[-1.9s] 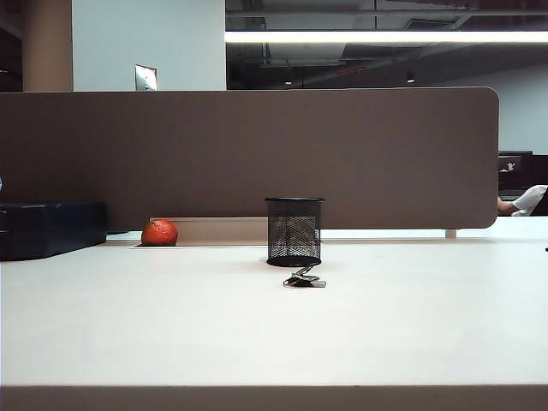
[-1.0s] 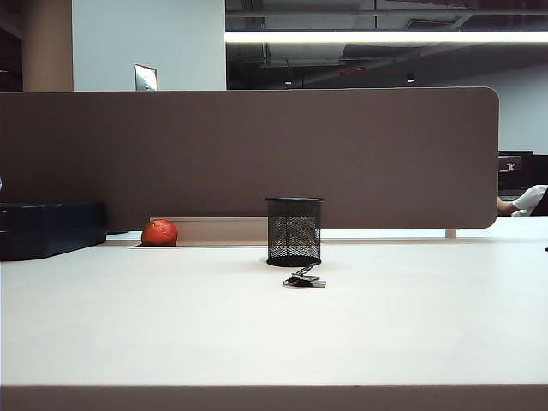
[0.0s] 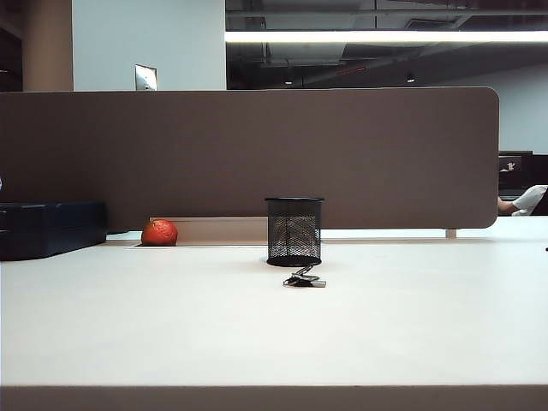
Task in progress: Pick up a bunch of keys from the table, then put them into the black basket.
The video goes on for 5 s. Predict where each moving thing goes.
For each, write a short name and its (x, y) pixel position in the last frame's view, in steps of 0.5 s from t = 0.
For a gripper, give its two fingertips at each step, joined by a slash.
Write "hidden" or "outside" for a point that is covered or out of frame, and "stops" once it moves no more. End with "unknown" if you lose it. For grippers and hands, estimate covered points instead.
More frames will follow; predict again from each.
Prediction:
robot's right gripper: outside outside outside (456, 12)/(470, 34) (357, 103)/(394, 154) (317, 138)/(363, 196) (282, 191)/(329, 243) (277, 223)/(325, 271) (274, 236)/(319, 280) (283, 247)/(315, 278) (295, 264)/(313, 279)

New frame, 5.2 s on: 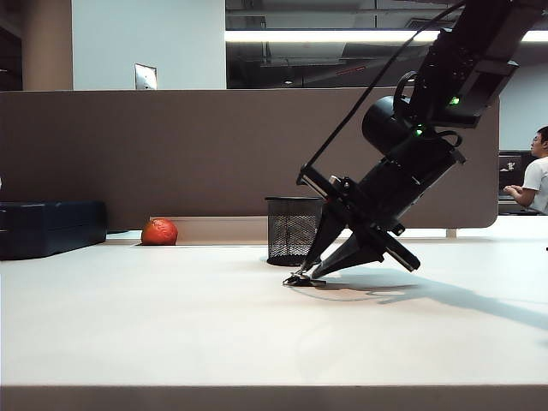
bunch of metal keys: (304, 278) (302, 274) (288, 255) (284, 198) (285, 158) (297, 149) (289, 169) (294, 182) (291, 216) (283, 253) (283, 253)
robot's right gripper: (301, 269)/(310, 276) (306, 272)/(307, 273) (293, 231)/(295, 232) (292, 176)/(294, 177) (293, 129)/(294, 130) (302, 121)/(303, 122) (293, 148)/(294, 149) (298, 163)/(299, 163) (294, 166)/(303, 169) (299, 163)/(301, 164) (350, 101)/(350, 101)

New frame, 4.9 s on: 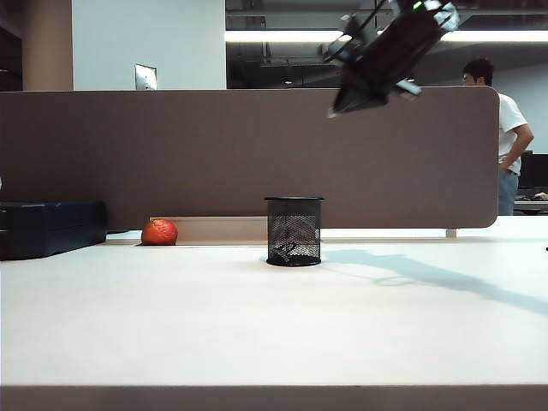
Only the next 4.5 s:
robot's right gripper: (332, 112)/(332, 112) (440, 36)/(441, 36) (522, 36)/(523, 36) outside outside outside outside outside outside outside

